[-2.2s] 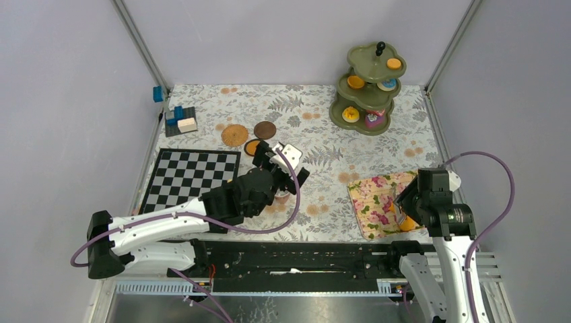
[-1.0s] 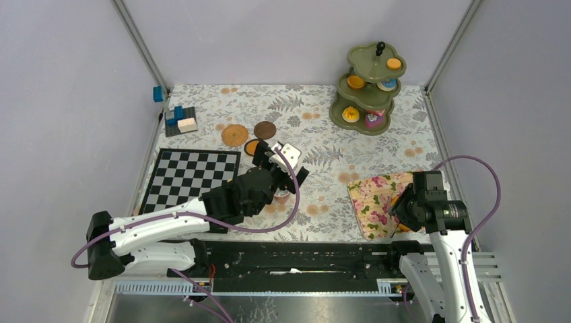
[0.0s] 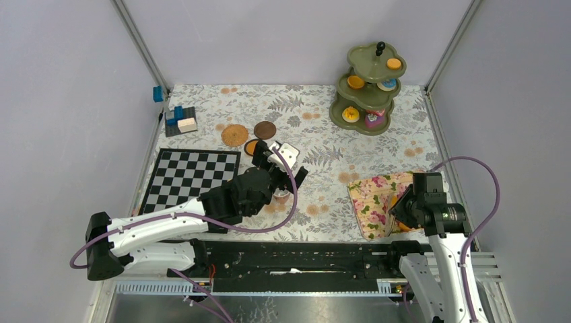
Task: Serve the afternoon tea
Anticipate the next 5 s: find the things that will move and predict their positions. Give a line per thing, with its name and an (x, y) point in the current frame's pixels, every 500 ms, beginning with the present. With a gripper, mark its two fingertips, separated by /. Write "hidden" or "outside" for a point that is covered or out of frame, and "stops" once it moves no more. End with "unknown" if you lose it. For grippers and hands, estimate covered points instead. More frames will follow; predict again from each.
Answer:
metal tongs: (392, 217) (391, 214) (390, 216) (390, 219) (384, 220) (372, 221) (361, 222) (360, 222) (361, 221) (361, 220) (369, 222)
orange fish-shaped pastry: (395, 202) (388, 204) (387, 205) (387, 204) (386, 205) (384, 206) (382, 208) (383, 206) (383, 206) (383, 206) hidden
robot's right gripper: (390, 211)/(396, 215) (393, 207)/(398, 212) (390, 212)/(400, 219) (387, 215)/(395, 221) (390, 214)/(396, 219) (396, 211)/(398, 212) (366, 204)/(379, 217) (368, 197)/(375, 211) (370, 191)/(380, 207) (370, 199)/(378, 214) (374, 202)/(375, 206)

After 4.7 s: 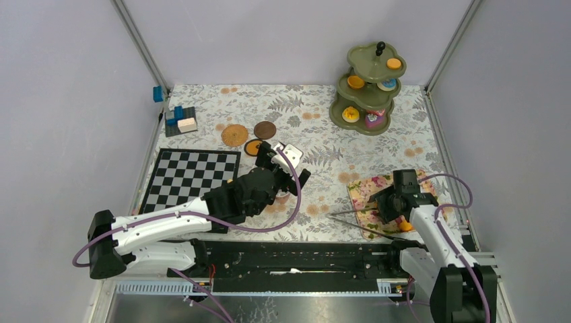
metal tongs: (361, 220) (373, 223) (361, 202) (344, 202) (337, 203) (337, 201) (337, 199) (343, 193) (367, 194) (382, 197) (381, 195)
orange fish-shaped pastry: (406, 225) (404, 217) (399, 194) (393, 185) hidden (396, 183) (396, 183) (396, 183) hidden hidden hidden
robot's right gripper: (370, 201)/(376, 213) (374, 202)/(375, 203) (365, 175)/(365, 175) (329, 182)/(334, 181) (321, 189)/(344, 186) (323, 207)/(347, 202) (319, 197)/(339, 194) (327, 192)/(343, 189) (360, 193)/(376, 195) (381, 195)/(394, 200) (378, 195)/(390, 201)

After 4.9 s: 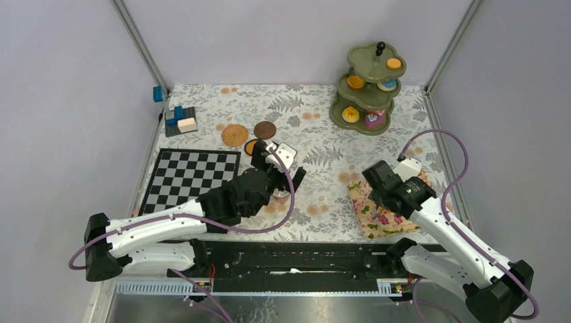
metal tongs: (381, 195) (380, 197) (380, 197) (382, 197) (385, 172) (376, 106) (368, 74) (364, 66) (365, 67) (369, 69) (381, 126)
orange fish-shaped pastry: hidden hidden hidden hidden hidden (378, 73) (365, 47) (360, 45) (360, 51) (360, 59) (360, 59)
robot's right gripper: (378, 195)/(390, 201) (377, 197)/(389, 203) (379, 197)/(389, 203) (381, 197)/(388, 201) (387, 180)/(395, 184) (371, 102)/(380, 103) (365, 76)/(373, 76) (358, 70)/(366, 71) (360, 72)/(368, 73) (363, 66)/(377, 67) (377, 135)/(390, 137)

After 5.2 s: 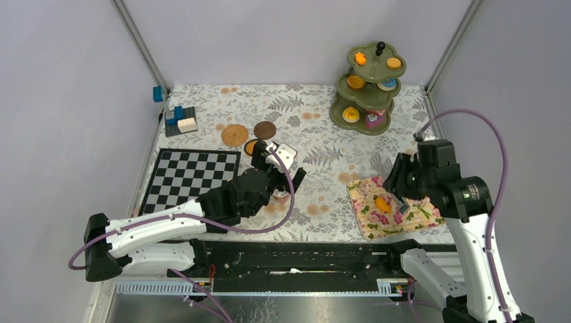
metal tongs: (393, 186) (393, 200) (391, 200) (388, 202) (386, 207) (385, 206) (386, 203) (387, 191) (386, 124) (373, 75) (374, 74)
robot's right gripper: (383, 184)/(395, 187) (381, 209)/(394, 212) (381, 208)/(394, 212) (379, 211)/(394, 215) (378, 214)/(391, 216) (379, 212)/(387, 213) (381, 206)/(389, 208) (383, 201)/(391, 204) (382, 121)/(390, 123) (370, 70)/(378, 72) (371, 77)/(379, 78)

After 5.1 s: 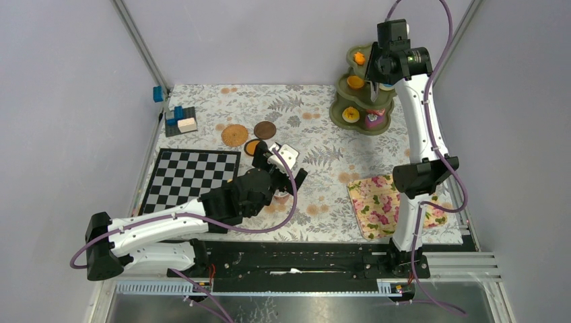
metal tongs: (374, 74) (387, 109) (410, 170) (405, 196) (399, 198) (395, 201) (396, 201) (399, 196) (400, 190) (401, 187) (395, 190)
square orange biscuit: hidden hidden (410, 191) hidden hidden (395, 181) (396, 182) hidden hidden hidden hidden
robot's left gripper: (276, 151)/(302, 168) (276, 151)/(302, 168) (276, 150)/(302, 167) (275, 150)/(302, 167) (274, 149)/(300, 166) (274, 150)/(301, 166) (280, 154)/(306, 171) (291, 142)/(318, 159) (284, 144)/(310, 161) stops
robot's right gripper: (370, 77)/(380, 78) (374, 78)/(390, 80) (402, 172)/(417, 176) (397, 195)/(410, 203) (393, 200)/(405, 208) (391, 204)/(396, 207) (393, 203)/(398, 206) (391, 202)/(401, 208) (392, 195)/(403, 202) (391, 194)/(404, 200) (388, 194)/(399, 199)

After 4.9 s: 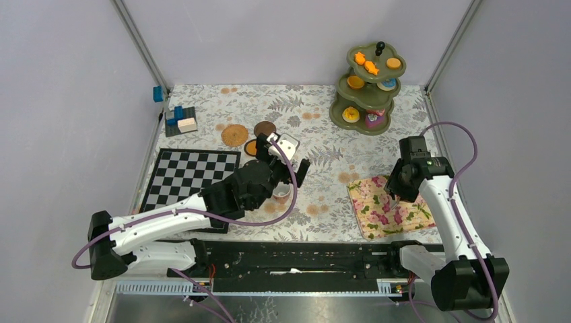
metal tongs: (396, 189) (388, 195) (384, 202) (390, 184) (393, 183) (396, 186) (395, 180) stops
robot's left gripper: (281, 142)/(308, 159) (281, 143)/(308, 159) (281, 143)/(308, 160) (281, 144)/(308, 160) (282, 144)/(309, 160) (288, 135)/(317, 148) (282, 136)/(311, 150) (284, 139)/(312, 154) stops
robot's right gripper: (389, 192)/(401, 198) (382, 198)/(389, 203) (377, 207)/(386, 212) (381, 190)/(395, 196) (383, 188)/(395, 193) (386, 189)/(398, 194) (384, 184)/(397, 189) (385, 183)/(399, 188) (384, 183)/(397, 188) stops

